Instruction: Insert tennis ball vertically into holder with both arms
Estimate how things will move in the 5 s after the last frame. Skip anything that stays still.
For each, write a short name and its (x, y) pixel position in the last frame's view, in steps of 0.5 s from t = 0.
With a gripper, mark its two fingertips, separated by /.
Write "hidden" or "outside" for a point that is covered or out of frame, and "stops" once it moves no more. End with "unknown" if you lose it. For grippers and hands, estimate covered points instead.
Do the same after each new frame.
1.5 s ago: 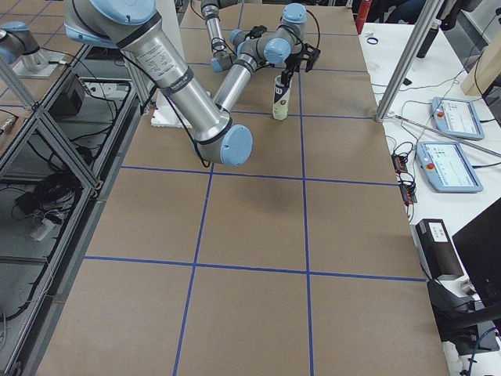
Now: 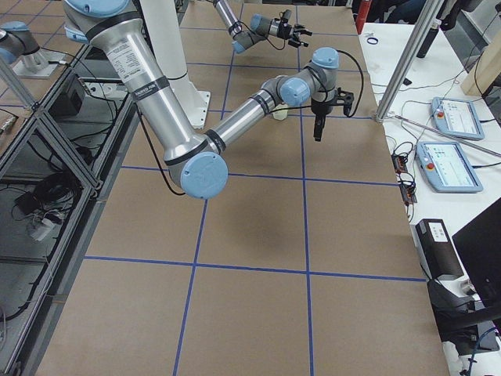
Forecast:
robot's left gripper: (313, 33)/(310, 45) (323, 25)/(321, 38) (321, 16)/(320, 26) (305, 10)/(305, 17) (291, 9)/(293, 15) (287, 8)/(289, 14) (284, 5)/(286, 11) stops
robot's right gripper: (323, 128)/(320, 144) (332, 150)/(331, 167) (334, 165)/(333, 184) (330, 183)/(330, 203) (317, 209)/(319, 232) (309, 216)/(313, 241) (308, 213)/(313, 238) stops

